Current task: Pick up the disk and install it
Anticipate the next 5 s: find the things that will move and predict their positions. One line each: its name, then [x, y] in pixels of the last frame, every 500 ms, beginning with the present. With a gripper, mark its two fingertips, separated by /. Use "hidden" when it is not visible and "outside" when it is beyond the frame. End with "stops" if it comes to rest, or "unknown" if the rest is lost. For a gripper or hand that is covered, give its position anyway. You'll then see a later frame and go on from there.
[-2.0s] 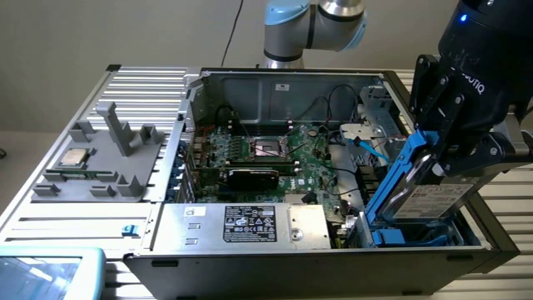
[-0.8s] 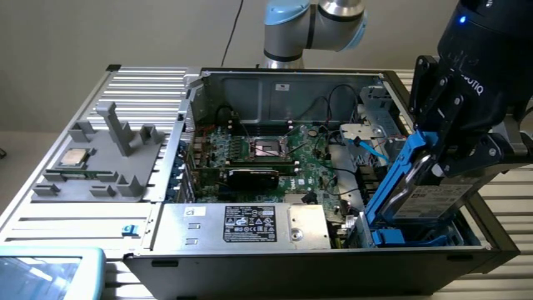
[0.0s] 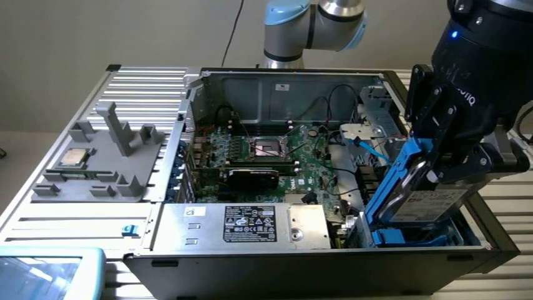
hard disk in blue caddy: [432, 189] [429, 193] [425, 197] [423, 200] [420, 204] [415, 211] [406, 223] [398, 233] stops
gripper: [420, 187]/[410, 167] [416, 191]/[406, 171] [412, 196]/[403, 176] [409, 200]/[400, 180] stops

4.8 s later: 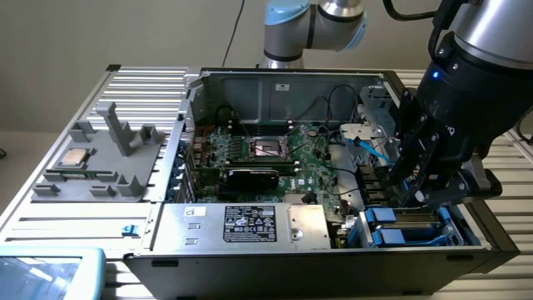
gripper: [410, 204]/[399, 178] [407, 203]/[396, 178] [406, 203]/[395, 177] [406, 203]/[395, 177] [407, 202]/[396, 177] [424, 201]/[412, 176] [439, 200]/[426, 175] [439, 200]/[426, 175] [445, 200]/[431, 174] [446, 198]/[433, 173] [446, 194]/[433, 169]

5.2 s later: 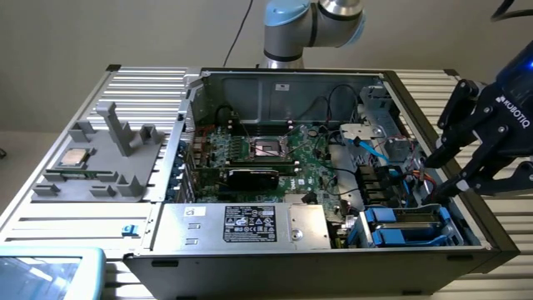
gripper: [445, 192]/[432, 167] [443, 188]/[431, 163] [443, 188]/[431, 163] [441, 188]/[430, 163] [440, 187]/[430, 162] [442, 188]/[432, 163] [448, 187]/[438, 162] [458, 189]/[447, 164] [458, 193]/[447, 169] [454, 197]/[444, 173] [453, 197]/[443, 172]

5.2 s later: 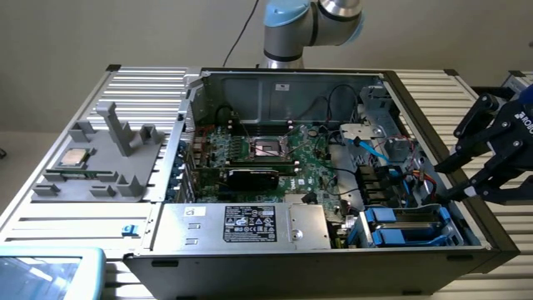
gripper: [452, 196]/[444, 172] [451, 193]/[445, 170] [448, 193]/[443, 170] [443, 194]/[439, 171] [441, 194]/[438, 171] [437, 195]/[434, 173] [435, 196]/[433, 173] [434, 196]/[433, 174] [435, 196]/[434, 174] [432, 197]/[432, 175] [428, 197]/[428, 176]

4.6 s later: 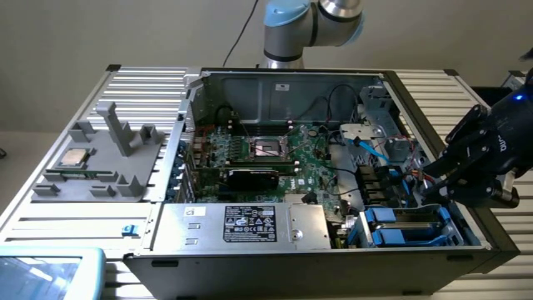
gripper: [431, 197]/[431, 175] [428, 197]/[428, 176] [428, 197]/[428, 176] [428, 196]/[428, 177] [427, 195]/[427, 179] [427, 194]/[427, 180] [426, 191]/[426, 182] stops

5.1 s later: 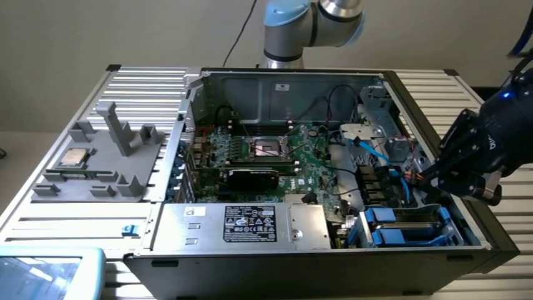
gripper: [424, 188]/[424, 184] [425, 191]/[425, 186] [426, 196]/[426, 191] [427, 199]/[427, 195] [428, 198]/[428, 193] [428, 194]/[428, 189] [424, 194]/[424, 189] [423, 195]/[422, 190] [424, 197]/[424, 192] stops

